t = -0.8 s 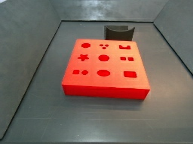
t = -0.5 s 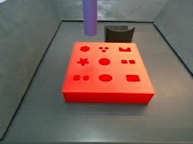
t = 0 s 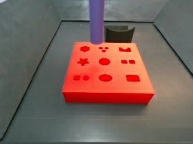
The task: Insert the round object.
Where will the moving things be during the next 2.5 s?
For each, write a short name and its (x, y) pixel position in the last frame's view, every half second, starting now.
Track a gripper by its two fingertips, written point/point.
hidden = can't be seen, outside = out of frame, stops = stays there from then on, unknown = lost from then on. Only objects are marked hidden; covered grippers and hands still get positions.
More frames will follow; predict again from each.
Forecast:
purple cylinder: (97, 15) (105, 20) (111, 27) (110, 32) (107, 38) (105, 40)
robot gripper: outside outside (103, 12)/(119, 11) (103, 20)/(118, 19) (100, 26)/(115, 26) (97, 28)/(112, 29)

